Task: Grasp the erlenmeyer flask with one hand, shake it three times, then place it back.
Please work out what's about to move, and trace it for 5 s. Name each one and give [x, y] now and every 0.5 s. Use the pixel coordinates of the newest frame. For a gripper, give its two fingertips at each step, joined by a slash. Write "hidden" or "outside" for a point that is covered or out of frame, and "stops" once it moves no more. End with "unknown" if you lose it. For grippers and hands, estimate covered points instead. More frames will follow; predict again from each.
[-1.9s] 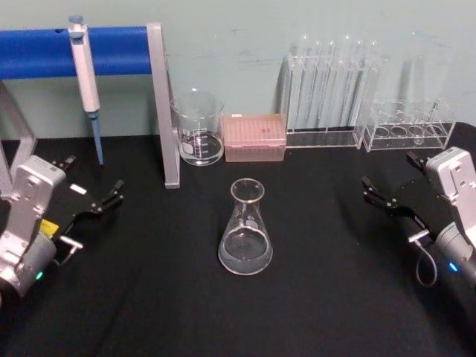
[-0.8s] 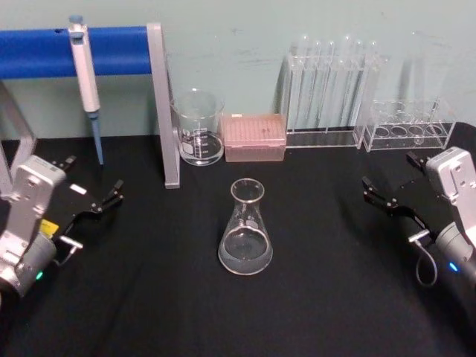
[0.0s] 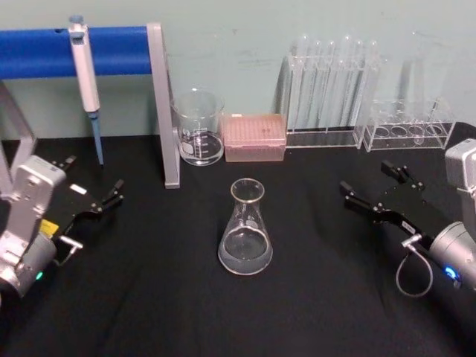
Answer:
glass erlenmeyer flask: [245, 229] [245, 229] [245, 229] [245, 229] [245, 229] [245, 229] [245, 229] [245, 229] [245, 229] [247, 228] [252, 210]
robot's right gripper: [346, 188]/[386, 167] [318, 205]/[354, 180] [284, 222]/[317, 192] [254, 226]/[285, 192] [238, 218]/[268, 185] [228, 216]/[257, 183] [223, 212]/[253, 180] [222, 213]/[251, 180] [226, 207]/[247, 184] [230, 203]/[244, 188] [236, 187]/[251, 173]

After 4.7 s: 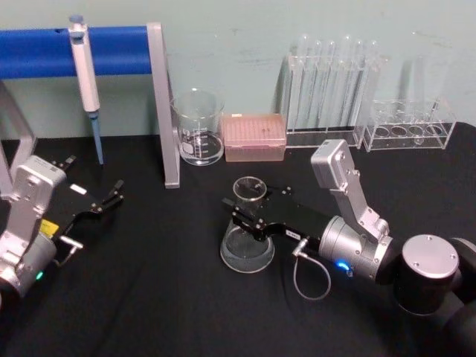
glass erlenmeyer flask: [248, 227] [255, 198] [261, 172] [266, 151] [269, 149] [272, 147] [268, 150] [263, 154] [249, 167] [222, 193] [206, 211]
robot's right gripper: [230, 202]/[244, 188] [240, 172]/[255, 158] [246, 140]/[263, 127] [252, 120]/[269, 106] [256, 111]/[274, 97] [257, 114]/[274, 100] [258, 117]/[275, 104] [254, 120]/[271, 106] [231, 135]/[247, 120] [198, 167]/[212, 148] [176, 195]/[187, 173]

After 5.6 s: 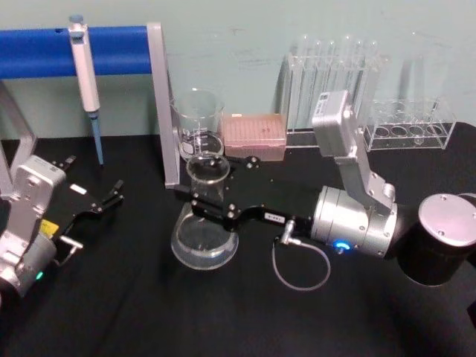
glass erlenmeyer flask: [205, 213] [238, 181] [274, 157] [290, 150] [293, 149] [274, 157] [243, 180] [218, 203] [206, 221] [219, 208] [248, 177]
robot's right gripper: [182, 188]/[194, 167] [218, 152]/[233, 134] [260, 127]/[277, 113] [285, 116]/[303, 104] [286, 116]/[304, 105] [260, 127]/[276, 113] [223, 152]/[238, 136] [194, 179]/[208, 159] [180, 198]/[192, 176] [181, 197]/[193, 176] [217, 152]/[231, 135]

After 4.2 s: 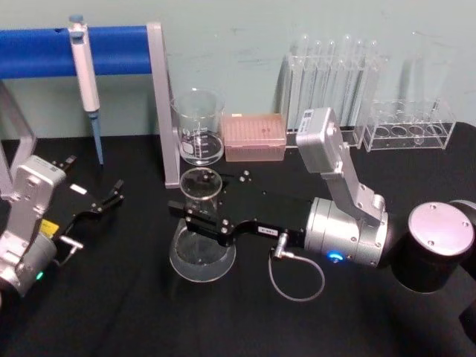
glass erlenmeyer flask: [202, 227] [231, 196] [259, 164] [291, 142] [316, 133] [312, 137] [292, 148] [271, 159] [251, 171] [249, 180] [248, 190]
robot's right gripper: [177, 204]/[188, 181] [192, 181]/[205, 161] [236, 136]/[252, 121] [281, 111]/[298, 98] [306, 102]/[325, 92] [303, 105]/[322, 95] [271, 118]/[288, 106] [243, 133]/[260, 120] [234, 142]/[250, 128] [231, 150]/[247, 136] [230, 162]/[245, 148]

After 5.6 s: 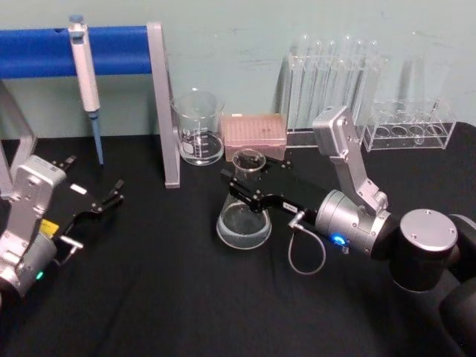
glass erlenmeyer flask: [245, 202] [240, 208] [240, 213] stops
robot's right gripper: [228, 174]/[243, 161] [223, 181]/[238, 168] [223, 187]/[237, 174] [223, 189]/[237, 177] [223, 189]/[237, 177] [220, 193]/[240, 175] [215, 198]/[246, 170] [220, 201]/[250, 172] [243, 213]/[272, 182] [272, 195]/[303, 166] [296, 145]/[335, 128]

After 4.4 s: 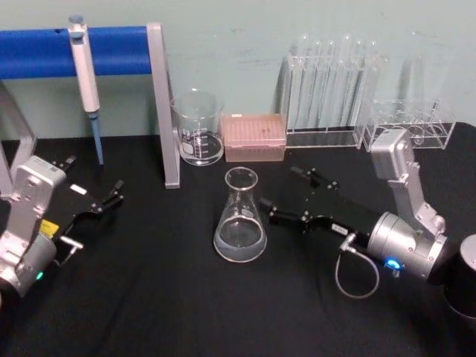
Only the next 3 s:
robot's right gripper: [264, 204]/[294, 174] [293, 151]/[331, 132] [293, 152]/[333, 138] [288, 166]/[327, 151] stops

